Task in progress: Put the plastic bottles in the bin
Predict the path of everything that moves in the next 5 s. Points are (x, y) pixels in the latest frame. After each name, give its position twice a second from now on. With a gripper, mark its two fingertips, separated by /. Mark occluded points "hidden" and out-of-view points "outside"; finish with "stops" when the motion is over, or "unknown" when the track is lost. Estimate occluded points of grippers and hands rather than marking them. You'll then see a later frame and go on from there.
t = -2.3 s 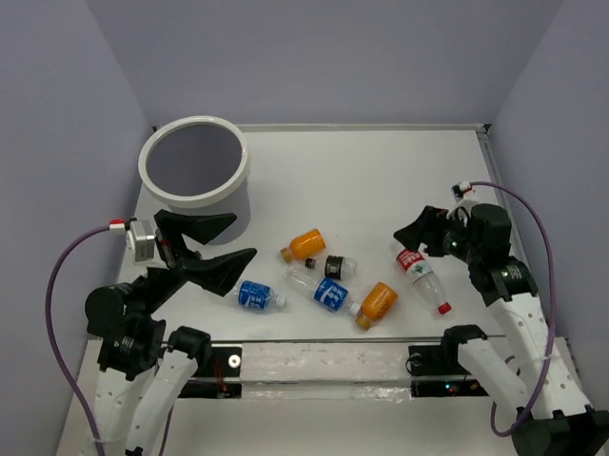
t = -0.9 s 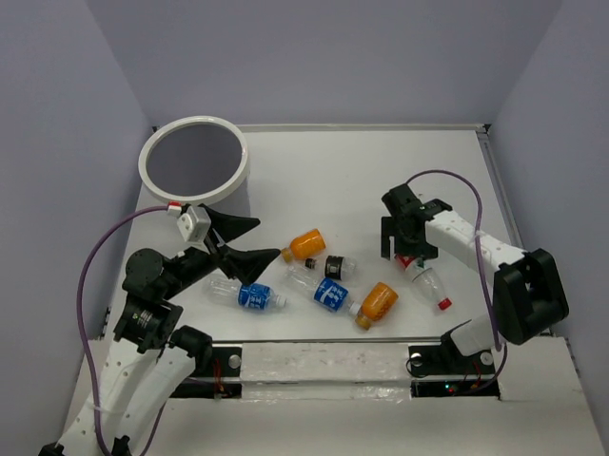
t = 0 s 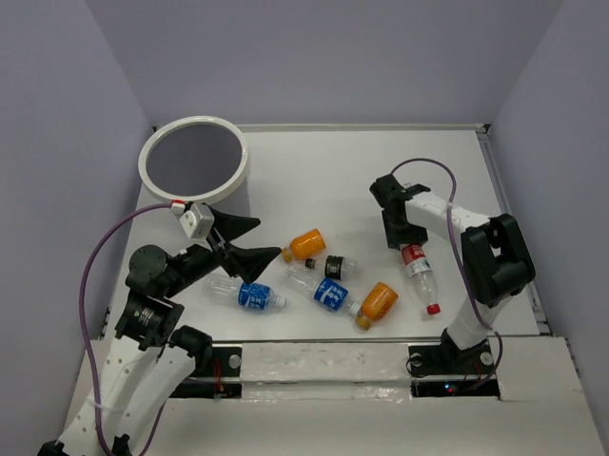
clear bottle with red label: (418, 270) (404, 196) (312, 114) (243, 108) (204, 174) (203, 183) stops
green bottle: hidden (476, 249) (476, 249) (476, 249) (476, 249) (476, 249) (476, 249) (472, 247) (465, 244) (432, 180) (280, 133)
robot's left gripper: (261, 220)/(280, 247) (255, 210)/(276, 237) (222, 197)/(251, 217) (214, 197)/(244, 214) (211, 198)/(241, 214) (213, 206)/(242, 228) (217, 219)/(241, 248) (213, 222)/(238, 252) (213, 222)/(237, 251) (219, 216)/(246, 240) (180, 208)/(212, 210)
robot's right gripper: (402, 247)/(421, 244) (400, 168)/(423, 168) (311, 82)/(324, 82) (245, 71)/(253, 69) (206, 99)/(224, 90) (387, 147)/(417, 155) (454, 224)/(488, 232) (454, 243)/(485, 240) (458, 243)/(479, 240) (420, 170)/(444, 170) (229, 103)/(246, 90)

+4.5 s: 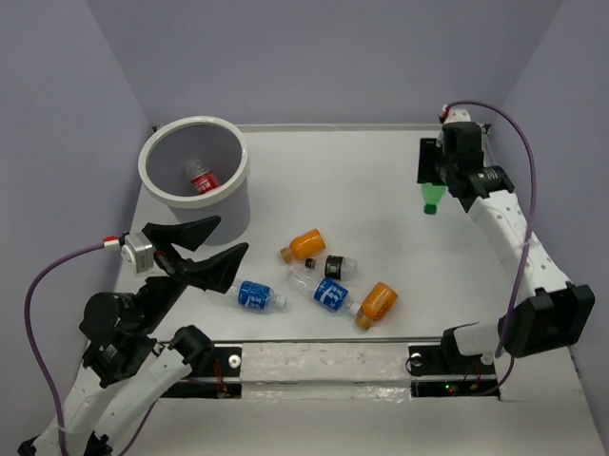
green bottle: (434, 180) (281, 133) (205, 163) hidden (195, 198) hidden hidden (195, 198) (195, 198) hidden hidden
clear bottle with blue label: (245, 293) (245, 293) (245, 293) (245, 293) (246, 293) (247, 292) (239, 269) (223, 191) (192, 115) (192, 185) (190, 198)
robot's left gripper: (219, 216)/(246, 240) (180, 208)/(212, 210) (165, 212)/(197, 206) (153, 215)/(184, 206) (137, 218)/(168, 206) (136, 219)/(167, 206) (135, 219)/(165, 206) (114, 232)/(141, 216) (139, 218)/(170, 207) (142, 217)/(173, 207) (188, 199)/(221, 200)
robot's right gripper: (420, 170)/(443, 170) (229, 103)/(246, 90) (185, 133)/(207, 114) (230, 158)/(256, 136) (230, 291)/(246, 263) (235, 297)/(249, 273) (226, 284)/(237, 266) (214, 198)/(232, 179) (178, 122)/(198, 105) (168, 136)/(196, 112) (246, 153)/(272, 137)

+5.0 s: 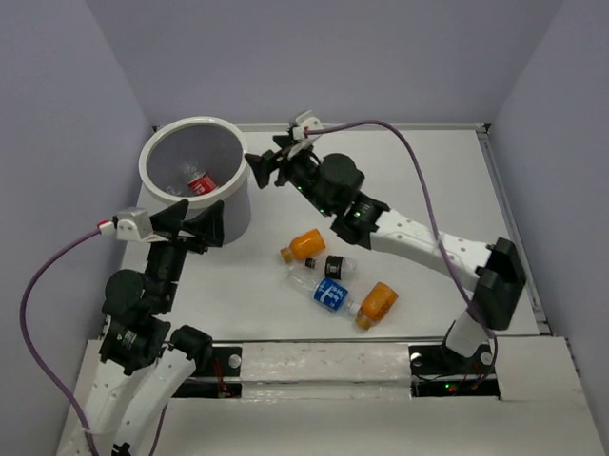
orange bottle: (304, 246) (304, 246) (304, 246) (304, 247) (298, 239) (271, 178) (190, 106) (206, 180) hidden hidden hidden
clear bottle with blue label: (322, 290) (322, 290) (322, 290) (322, 290) (322, 290) (322, 290) (322, 290) (322, 290) (322, 290) (319, 295) (312, 301)
robot's left gripper: (188, 199)/(221, 200) (284, 213)/(309, 226) (303, 230)/(324, 247) (297, 237)/(318, 254) (290, 232)/(308, 243) (293, 138)/(319, 149) (176, 116)/(205, 106) (164, 131)/(199, 116) (169, 176)/(204, 171) (170, 193)/(206, 191) (170, 197)/(206, 196)
robot's right gripper: (246, 153)/(273, 137) (346, 238)/(374, 233) (361, 250)/(387, 245) (358, 260)/(382, 252) (354, 264)/(378, 255) (351, 270)/(376, 261) (341, 281)/(363, 267) (321, 285)/(342, 266) (297, 292)/(315, 270) (288, 292)/(306, 270) (278, 301)/(291, 282)

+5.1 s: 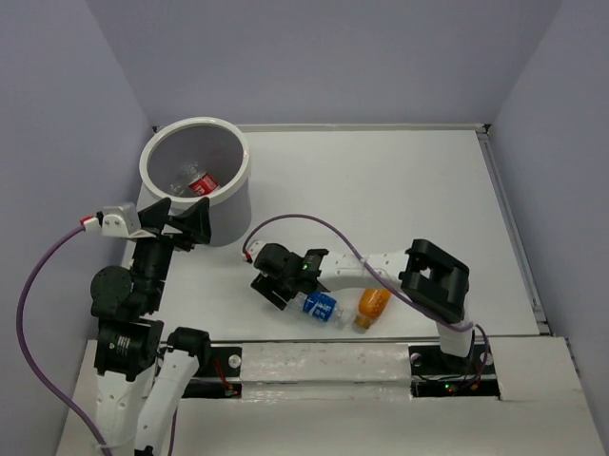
clear bottle with blue label: (310, 302) (283, 259) (257, 125) (217, 127) (221, 162) (223, 169) stops
orange bottle: (373, 304) (367, 300) (363, 299) (363, 299) (363, 299) (363, 299) (363, 299) (363, 299) hidden hidden (289, 186)
robot's left gripper: (169, 197)/(205, 196) (151, 201)/(187, 196) (163, 204)/(197, 199) (168, 204)/(202, 201) (220, 194)/(249, 203) (340, 250)/(365, 269) (355, 282)/(383, 300) (353, 283)/(381, 299) (355, 289)/(376, 302) (359, 275)/(382, 289) (267, 176)/(295, 176)
robot's right gripper: (276, 299)/(289, 280) (239, 244)/(256, 223) (229, 102)/(254, 84) (189, 106)/(214, 87) (229, 124)/(258, 101) (374, 179)/(409, 174) (392, 188)/(428, 185) (389, 192)/(425, 188) (385, 194)/(419, 189) (389, 198)/(422, 192) (374, 201)/(406, 191)

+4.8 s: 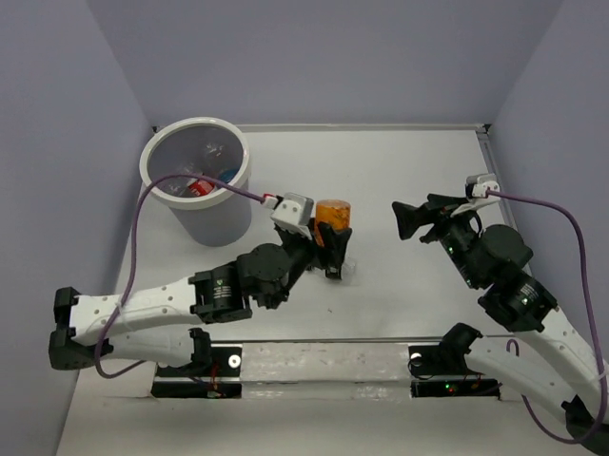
orange bottle: (331, 224) (229, 131) (216, 147) (226, 181) stops
small bottle with black label: (331, 267) (331, 267) (324, 267) (312, 270) (307, 273) (302, 274) hidden (282, 213) (228, 168) (208, 165) (210, 179)
robot's left gripper: (320, 218)/(347, 226) (203, 121)/(232, 111) (163, 131)/(196, 114) (168, 130)/(203, 118) (191, 169)/(224, 165) (191, 174)/(224, 171) (182, 177)/(216, 175) (155, 184)/(190, 180) (141, 191)/(176, 181) (134, 195)/(169, 183) (146, 194)/(181, 184)
robot's right gripper: (392, 201)/(425, 193) (345, 245)/(372, 231) (330, 282)/(351, 263) (319, 283)/(336, 259) (310, 283)/(326, 258) (297, 283)/(305, 253) (306, 293)/(310, 268) (288, 254)/(295, 231) (209, 155)/(225, 131) (177, 153)/(200, 122) (288, 155)/(317, 137)

